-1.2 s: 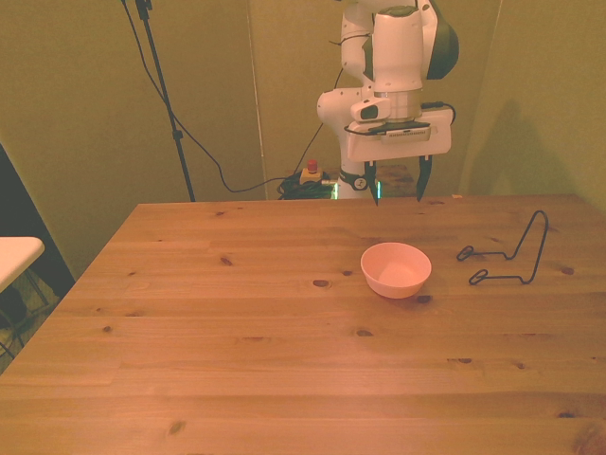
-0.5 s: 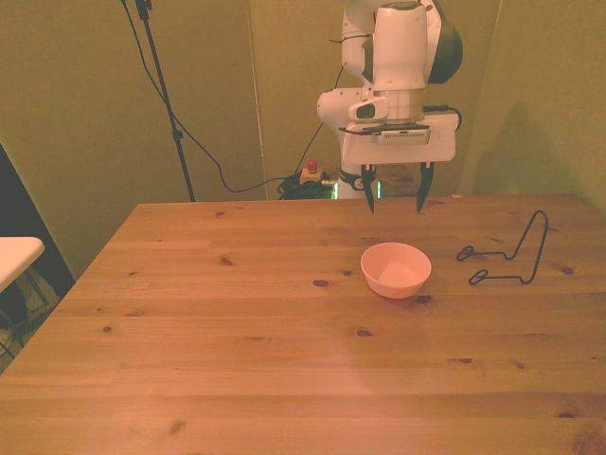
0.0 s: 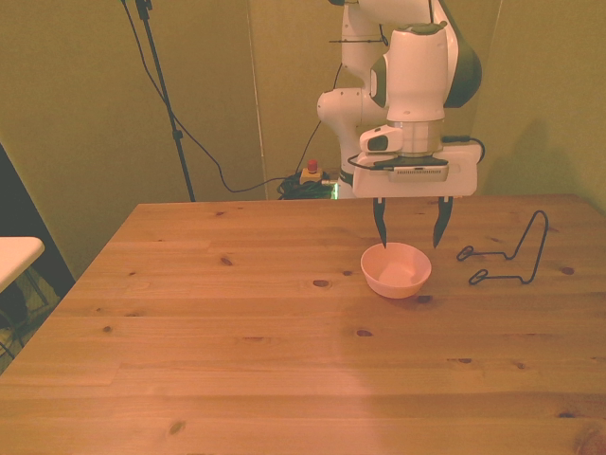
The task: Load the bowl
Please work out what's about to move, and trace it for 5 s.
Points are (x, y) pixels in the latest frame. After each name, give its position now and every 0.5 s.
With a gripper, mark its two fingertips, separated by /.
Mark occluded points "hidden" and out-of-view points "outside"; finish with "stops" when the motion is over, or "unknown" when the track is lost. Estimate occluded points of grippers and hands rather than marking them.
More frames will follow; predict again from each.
pink bowl: (396, 270) (396, 270) (396, 270) (395, 270) (391, 269) (412, 251) (447, 226) (474, 227) (498, 228) (510, 233) (515, 236)
robot gripper: (385, 248)/(435, 248) (392, 264)/(441, 265) (396, 273)/(439, 275) (402, 279)/(435, 281) (410, 280)/(427, 283) (438, 253)/(446, 257) (475, 217)/(483, 222) (501, 214)/(510, 220) (521, 212)/(531, 216) (531, 216)/(541, 217) (529, 224)/(547, 217)

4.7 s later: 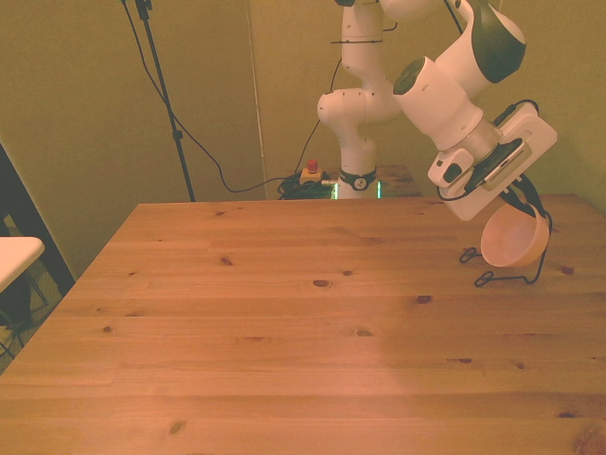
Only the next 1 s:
robot gripper: (535, 217)/(545, 218) (525, 229)/(548, 216) (515, 240)/(550, 214)

